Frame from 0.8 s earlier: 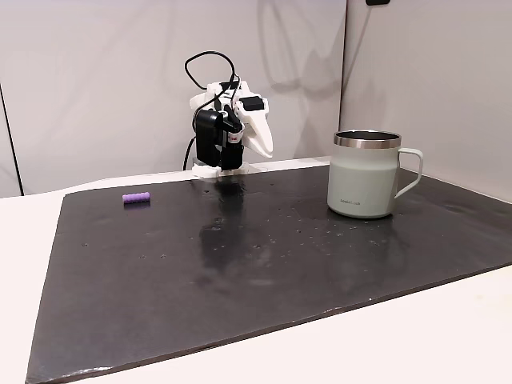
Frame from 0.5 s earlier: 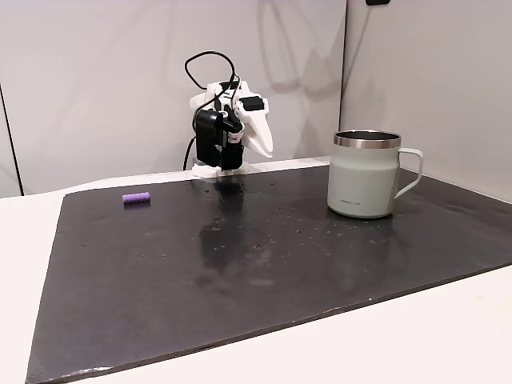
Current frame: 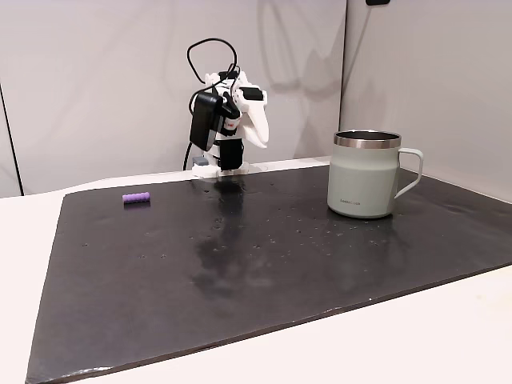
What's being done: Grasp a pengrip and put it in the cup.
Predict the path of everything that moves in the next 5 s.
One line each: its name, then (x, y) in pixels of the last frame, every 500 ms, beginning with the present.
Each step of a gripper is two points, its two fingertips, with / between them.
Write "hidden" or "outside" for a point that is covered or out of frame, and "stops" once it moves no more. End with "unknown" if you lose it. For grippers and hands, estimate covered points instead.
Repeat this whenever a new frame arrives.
purple pen grip: (136, 198) (136, 198) (136, 198) (136, 198) (136, 198) (136, 198) (137, 199) (134, 193) (127, 163) (142, 123) (192, 102)
white robot gripper: (266, 144)/(265, 148) (206, 106)/(208, 103) (154, 111)/(158, 105) (127, 132)/(131, 127) (126, 167)/(130, 159) (135, 192)/(137, 183) (137, 202)/(138, 195) (132, 198)/(133, 192) (124, 167)/(126, 163) (140, 125)/(142, 122) (191, 104)/(191, 101)

